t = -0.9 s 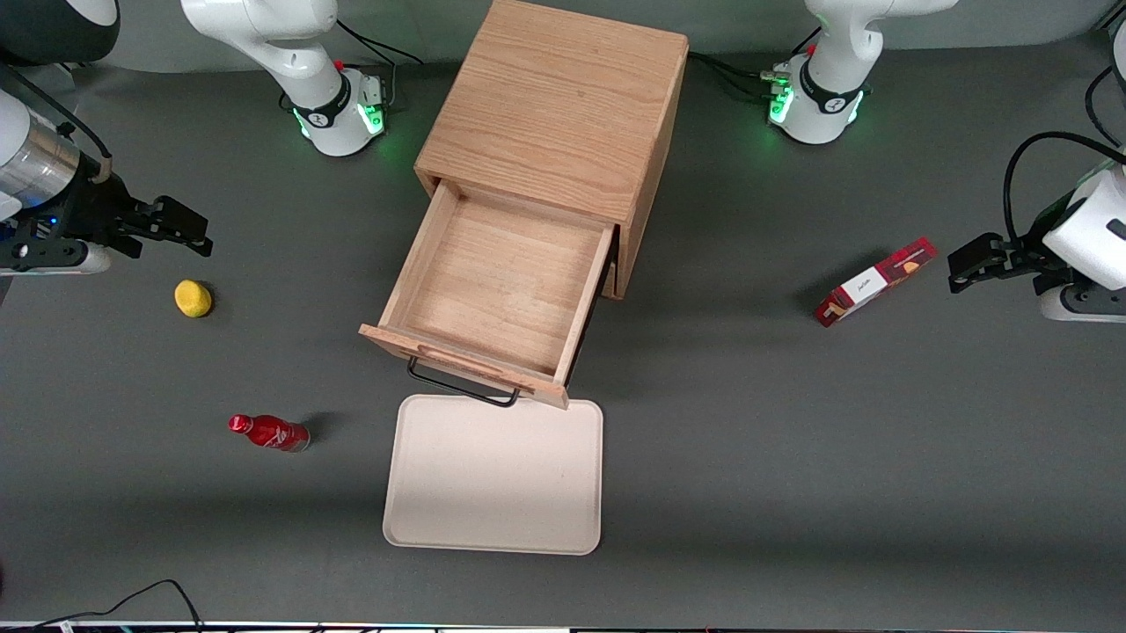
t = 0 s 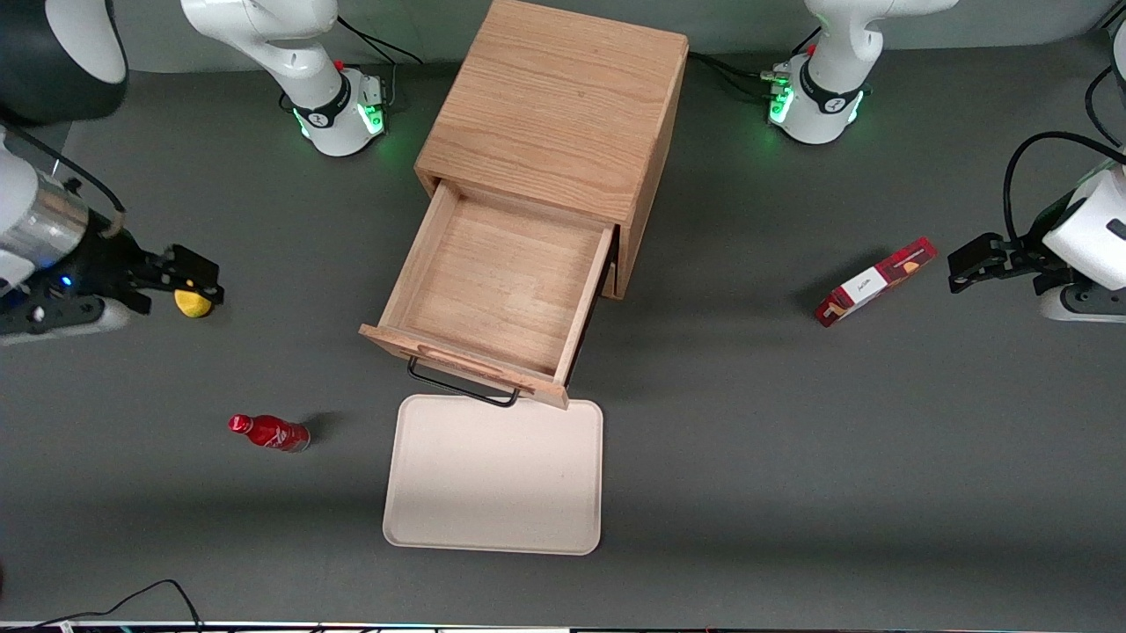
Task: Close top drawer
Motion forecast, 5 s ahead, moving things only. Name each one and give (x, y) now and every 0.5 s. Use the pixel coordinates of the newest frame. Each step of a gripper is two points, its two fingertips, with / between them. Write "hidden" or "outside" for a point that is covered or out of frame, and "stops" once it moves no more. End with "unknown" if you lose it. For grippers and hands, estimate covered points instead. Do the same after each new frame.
wooden top drawer: (496, 287) (496, 287) (496, 287) (496, 287) (496, 287) (496, 287) (498, 283) (501, 278) (504, 273) (512, 250) (523, 219)
gripper: (154, 309)/(221, 299) (238, 404)/(300, 376) (331, 435)/(382, 393) (392, 435)/(427, 385) (411, 430)/(443, 381) (416, 430)/(447, 382) (421, 428)/(451, 380) (432, 429)/(462, 382) (445, 421)/(475, 373) (455, 395)/(484, 346) (461, 356)/(490, 308)

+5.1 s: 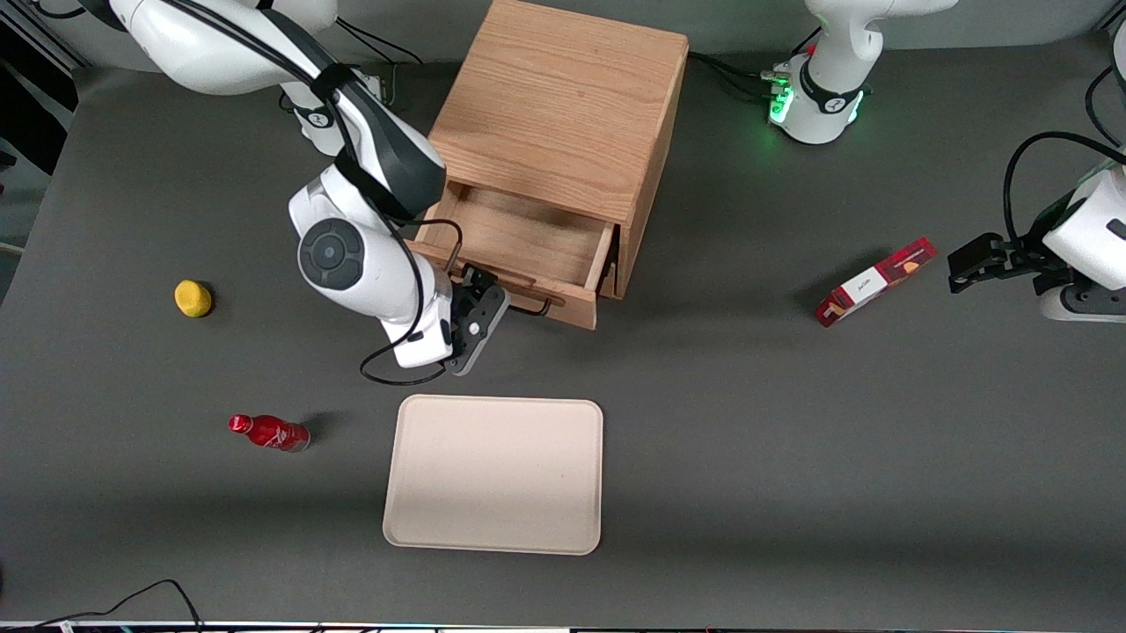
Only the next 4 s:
wooden top drawer: (526, 211) (535, 187) (540, 176) (544, 165) stops
gripper: (464, 348)/(493, 301) (478, 321)/(506, 274) (498, 288)/(524, 241) (496, 285)/(524, 239) (489, 271)/(519, 223) (443, 278)/(483, 230) (253, 287)/(312, 256) (127, 260)/(192, 249) (104, 247)/(169, 247)

